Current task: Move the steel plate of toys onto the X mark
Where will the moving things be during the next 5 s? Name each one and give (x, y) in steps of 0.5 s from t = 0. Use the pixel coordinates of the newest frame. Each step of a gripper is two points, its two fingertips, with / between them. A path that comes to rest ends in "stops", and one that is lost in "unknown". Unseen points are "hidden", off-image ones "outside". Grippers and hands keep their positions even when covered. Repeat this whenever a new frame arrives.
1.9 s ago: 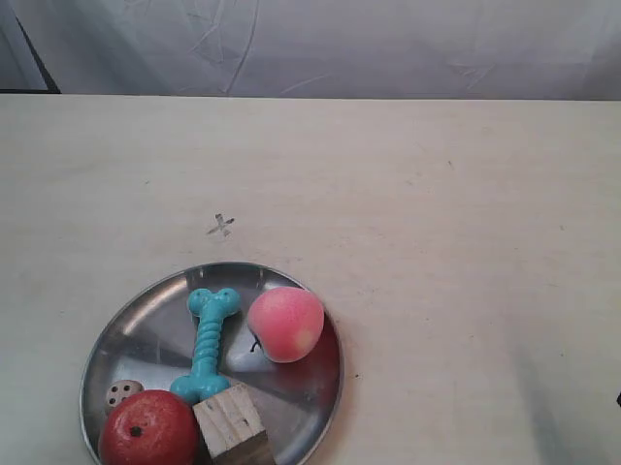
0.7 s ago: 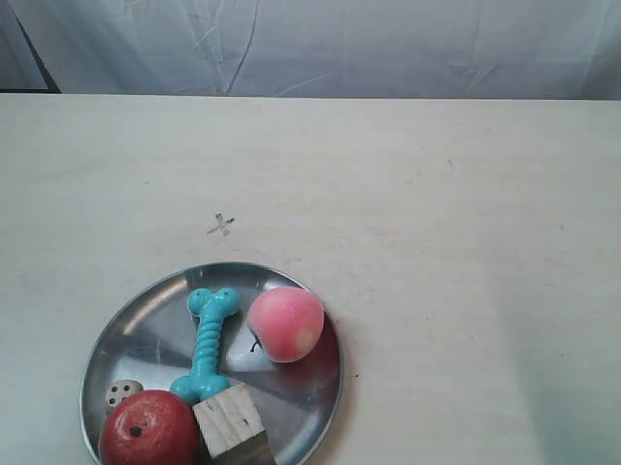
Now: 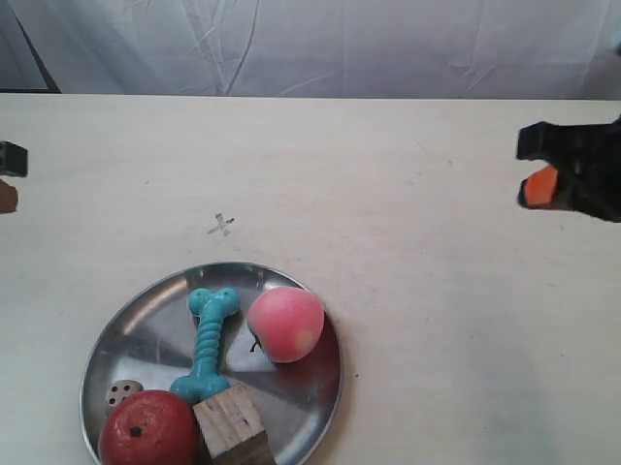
robot's left gripper: (9, 202)/(9, 202) (51, 310)/(90, 302) (57, 319)/(105, 308) (70, 327)/(118, 317) (82, 341)/(129, 329) (87, 340)/(132, 329) (87, 340)/(132, 331) (89, 340)/(134, 331) (112, 350)/(155, 347) (114, 353)/(157, 352) (125, 359)/(134, 359)
robot's right gripper: (520, 197)/(520, 197) (416, 288)/(417, 288) (334, 333)/(380, 338) (324, 373)/(374, 381) (330, 377)/(380, 394) (327, 378)/(377, 396) (326, 394)/(376, 416) (308, 390)/(354, 417) (303, 389)/(348, 417) (283, 405)/(331, 430) (301, 421)/(318, 429)

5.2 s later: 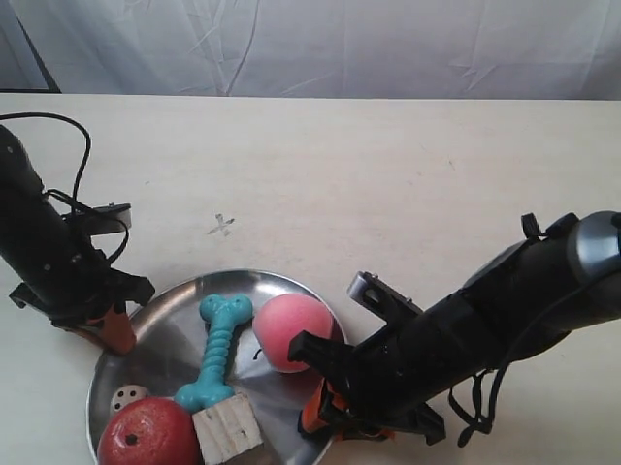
round steel plate: (219, 382) (202, 387) (188, 351) (194, 287) (202, 243) (213, 241) (226, 239) (221, 237) (216, 240) (211, 243) (211, 243)
pink toy peach: (293, 332) (266, 340) (238, 306) (245, 245) (239, 216) (266, 210) (257, 209) (256, 207) (263, 197) (269, 189) (267, 193)
teal toy bone: (216, 354) (200, 359) (184, 320) (192, 253) (200, 215) (212, 212) (221, 212) (218, 210) (213, 212) (208, 214) (208, 214)
red toy apple: (148, 442) (128, 452) (114, 414) (124, 335) (140, 281) (158, 273) (172, 274) (167, 270) (157, 267) (149, 264) (149, 264)
wooden cube: (229, 433) (213, 441) (199, 402) (201, 329) (206, 280) (221, 271) (234, 269) (230, 268) (221, 269) (213, 270) (213, 270)
small wooden die: (129, 403) (110, 410) (98, 372) (111, 296) (129, 250) (143, 247) (155, 250) (150, 244) (142, 240) (135, 235) (135, 235)
robot's left gripper: (125, 360)/(134, 360) (99, 370)/(108, 371) (91, 326)/(100, 328) (95, 246)/(103, 248) (129, 208)/(137, 211) (136, 212)/(144, 214) (144, 216)/(170, 218) (139, 209)/(168, 212) (118, 199)/(147, 204) (44, 59)/(45, 60) outside
robot's right gripper: (298, 425)/(314, 434) (283, 438)/(297, 445) (281, 397)/(289, 403) (258, 328)/(264, 332) (270, 275)/(275, 279) (278, 271)/(283, 275) (271, 263)/(295, 280) (278, 266)/(304, 282) (321, 265)/(351, 272) (397, 175)/(397, 175) (447, 190)/(447, 190)

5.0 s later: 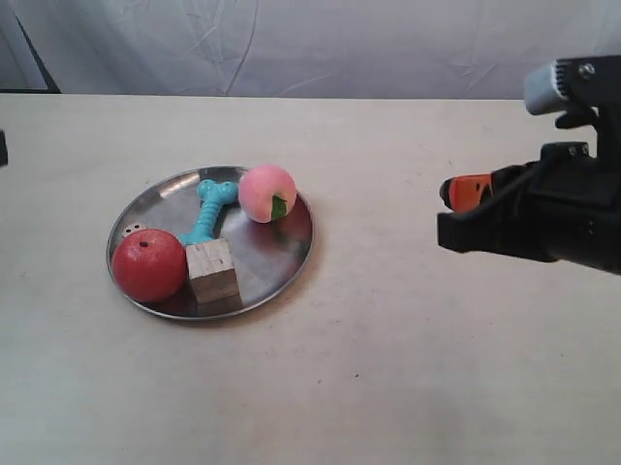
robot's right gripper: (451, 194)/(451, 193) (463, 239)/(464, 238) (578, 199)/(579, 199) outside outside outside stops

